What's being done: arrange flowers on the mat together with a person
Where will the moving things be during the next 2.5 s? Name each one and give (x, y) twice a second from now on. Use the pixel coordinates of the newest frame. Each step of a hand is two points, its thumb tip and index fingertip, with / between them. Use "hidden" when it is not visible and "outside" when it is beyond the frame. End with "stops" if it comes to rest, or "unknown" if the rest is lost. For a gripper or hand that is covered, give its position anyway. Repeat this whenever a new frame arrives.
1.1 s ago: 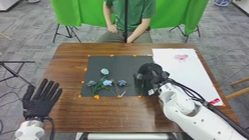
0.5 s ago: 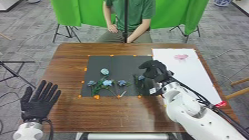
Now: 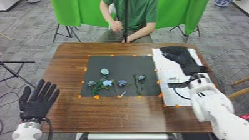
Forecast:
right robot hand: (163, 54)/(160, 49) (169, 60)/(167, 53) (175, 65)/(175, 57) (181, 71)/(182, 61) (180, 72)/(181, 61) (179, 73)/(180, 62)
human hand on the left: (121, 27)/(120, 30) (130, 44)/(131, 47) (138, 61)/(142, 64) (147, 78)/(153, 80) (133, 52)/(136, 55) (120, 25)/(119, 30)
human hand on the right: (123, 41)/(123, 43) (123, 40)/(122, 43) (122, 40)/(121, 43) (121, 40)/(120, 43) (125, 38)/(124, 42) (128, 35)/(128, 40)

